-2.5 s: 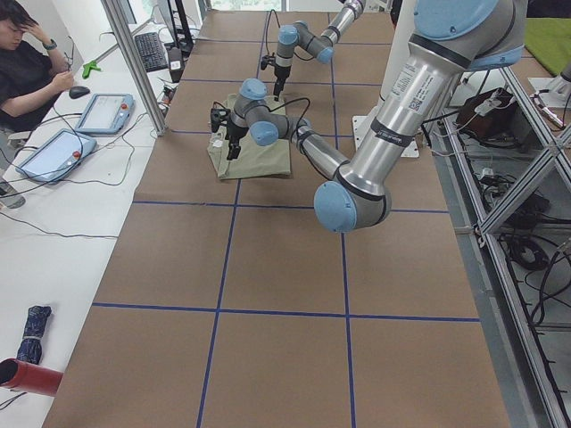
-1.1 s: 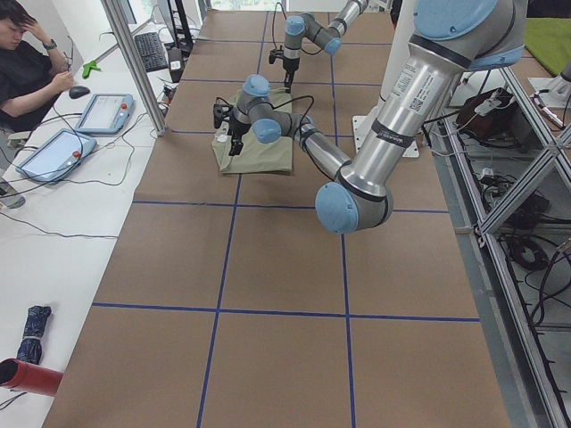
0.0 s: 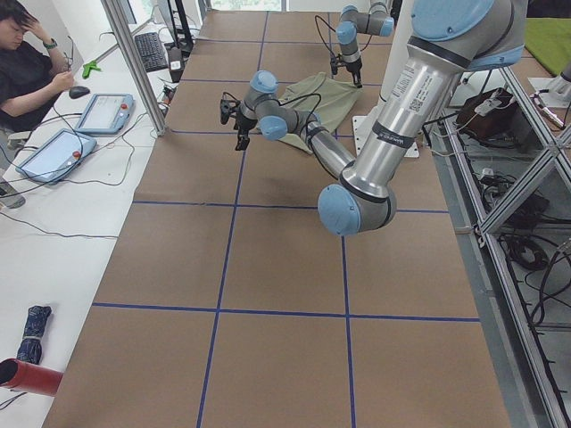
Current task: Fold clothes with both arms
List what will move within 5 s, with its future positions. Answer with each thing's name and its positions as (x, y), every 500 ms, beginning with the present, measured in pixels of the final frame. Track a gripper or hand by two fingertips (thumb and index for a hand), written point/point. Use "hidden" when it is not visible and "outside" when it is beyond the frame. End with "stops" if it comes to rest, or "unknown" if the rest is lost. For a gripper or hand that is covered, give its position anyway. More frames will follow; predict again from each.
olive green shirt: (310, 111) (310, 112) (310, 112) (310, 112) (310, 112) (310, 112) (308, 112) (298, 120) (288, 127) (275, 128) (265, 129)
hand on the left: (22, 29)/(15, 19) (24, 25)/(17, 16) (30, 26)/(27, 17) (33, 29)/(31, 19) (32, 28)/(32, 18) (35, 24)/(39, 14) (36, 16)/(41, 7) (24, 27)/(26, 26) (13, 38)/(10, 43) (9, 37)/(4, 40) (7, 36)/(0, 39)
robot's left gripper: (238, 150)/(236, 131) (256, 149)/(255, 130) (297, 146)/(292, 128) (315, 152)/(308, 136) (314, 155)/(307, 141) (311, 151)/(309, 147) (300, 148)/(300, 147) (269, 151)/(269, 151) (232, 149)/(232, 148) (211, 137)/(211, 137) (208, 139)/(208, 133)
robot's right gripper: (360, 87)/(360, 86) (349, 86)/(349, 77) (318, 72)/(320, 63) (301, 67)/(304, 59) (299, 68)/(301, 60) stops

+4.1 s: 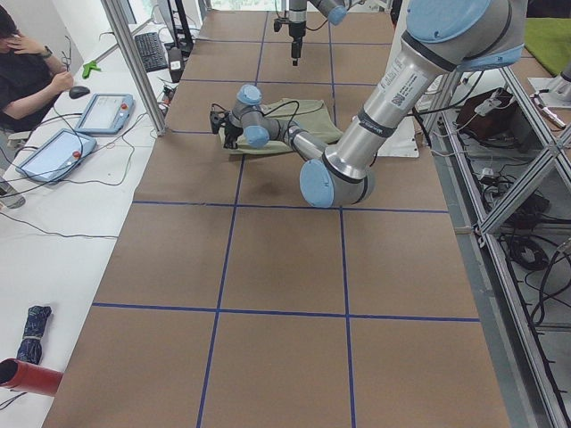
olive green shirt: (283, 128) (273, 128) (264, 129) stops
robot's left gripper: (226, 147)/(226, 146) (209, 136)/(209, 135) (207, 141)/(207, 132) (211, 155)/(213, 137) (228, 147)/(231, 128) (237, 142)/(240, 123) stops
robot's right gripper: (296, 66)/(298, 59) (295, 67)/(298, 59) (294, 68)/(296, 60) (291, 79)/(292, 70) (295, 99)/(295, 87) (306, 112)/(305, 99) (315, 116)/(312, 102) stops

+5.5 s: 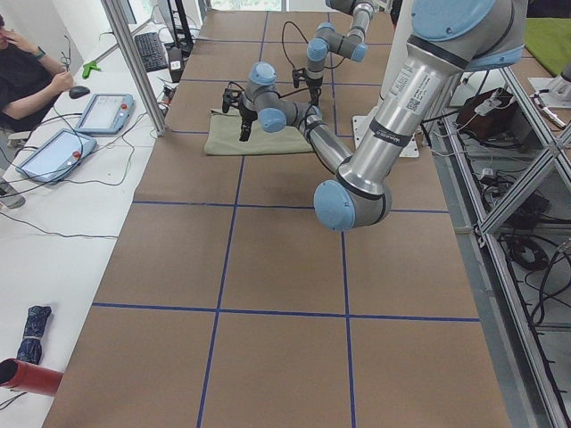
robot's right gripper: (314, 107)/(312, 93) (313, 101)/(311, 87) (300, 106)/(297, 92) (287, 110)/(284, 96) (291, 113)/(288, 99) (295, 114)/(291, 100) (294, 112)/(291, 98) (290, 107)/(287, 93) (285, 95)/(282, 82) (274, 97)/(271, 83) (254, 112)/(251, 98)

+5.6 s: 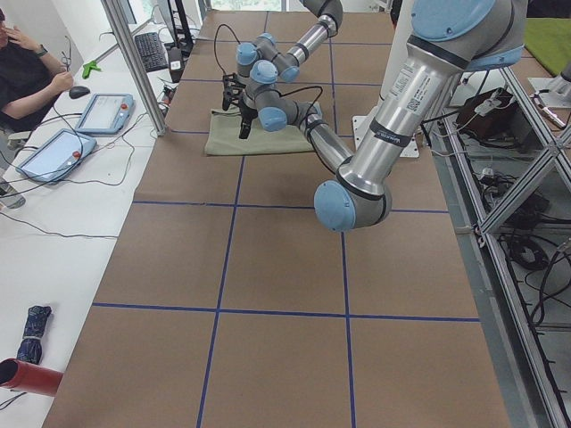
hand on the left: (9, 37)/(1, 28) (13, 31)/(8, 21) (17, 25)/(15, 14) (24, 20)/(23, 9) (36, 20)/(31, 11) (42, 21)/(34, 13) (37, 24)/(28, 18) (32, 27)/(21, 22) (23, 30)/(13, 23) (13, 32)/(5, 25) (8, 34)/(0, 26)
robot's left gripper: (241, 138)/(244, 119) (242, 138)/(244, 119) (241, 136)/(244, 117) (242, 137)/(244, 118) (257, 135)/(257, 115) (309, 141)/(302, 124) (334, 148)/(325, 134) (328, 149)/(321, 136) (326, 149)/(320, 139) (324, 145)/(323, 144) (327, 140)/(326, 139)
robot's right gripper: (248, 114)/(245, 101) (246, 112)/(244, 99) (244, 105)/(242, 92) (240, 94)/(237, 83) (250, 87)/(249, 79) (278, 74)/(278, 68) (292, 73)/(291, 66) (292, 74)/(292, 67) (292, 74)/(292, 67) (292, 74)/(292, 67) (297, 82)/(298, 74)

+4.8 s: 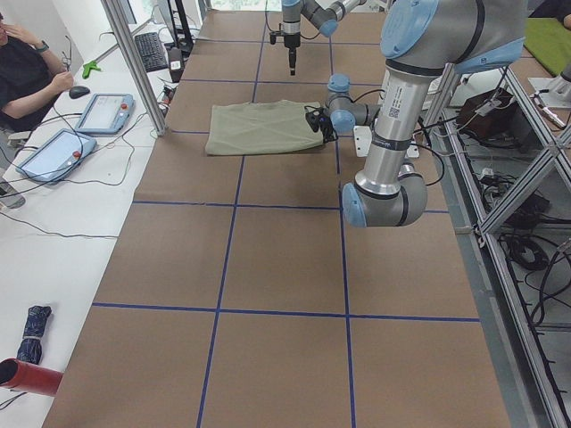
olive green shirt: (266, 128) (267, 128) (268, 128) (269, 128) (269, 128) (270, 128) (270, 128) (271, 128) (273, 129) (277, 129) (281, 129)
robot's left gripper: (325, 143)/(325, 142) (328, 139)/(327, 138) (330, 139)/(330, 138) (330, 138)/(330, 138) (330, 137)/(330, 137) (330, 137)/(330, 136) (330, 137)/(330, 136) (331, 137)/(330, 136) (331, 135)/(330, 134) (334, 129)/(334, 128) (341, 122)/(340, 122)
robot's right gripper: (293, 76)/(294, 69) (305, 93)/(308, 85) (319, 107)/(325, 99) (323, 114)/(330, 105) (320, 115)/(328, 106) (318, 116)/(326, 106) (319, 116)/(327, 107) (321, 114)/(322, 112) (319, 111)/(320, 110) (327, 106)/(327, 106) (336, 102)/(336, 102)

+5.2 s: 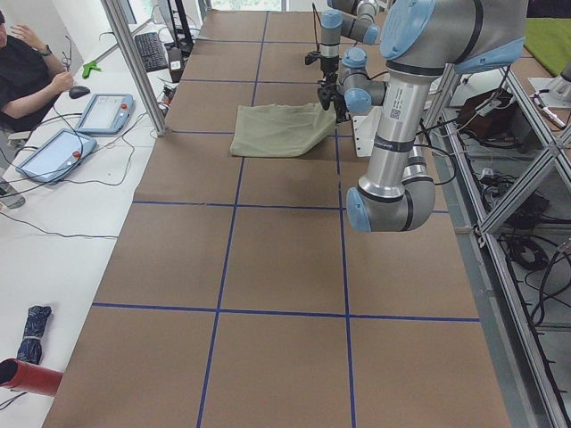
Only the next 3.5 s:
olive green shirt: (282, 129) (275, 130) (267, 131) (265, 131) stops
hand on the left: (18, 37)/(11, 28) (21, 29)/(16, 23) (20, 22)/(18, 16) (19, 22)/(17, 15) (18, 24)/(17, 17) (14, 29)/(11, 20) (9, 33)/(5, 23) (9, 34)/(3, 25)
robot's left gripper: (338, 122)/(338, 122) (308, 117)/(307, 116) (272, 120)/(272, 119) (250, 125)/(250, 125) (233, 133)/(229, 122) (228, 146)/(225, 128) (214, 171)/(219, 152) (179, 226)/(197, 208)
robot's right gripper: (329, 101)/(329, 100) (297, 97)/(298, 97) (273, 99)/(273, 99) (261, 104)/(262, 104) (243, 102)/(249, 99) (232, 93)/(243, 86) (230, 56)/(236, 47) (244, 21)/(243, 11)

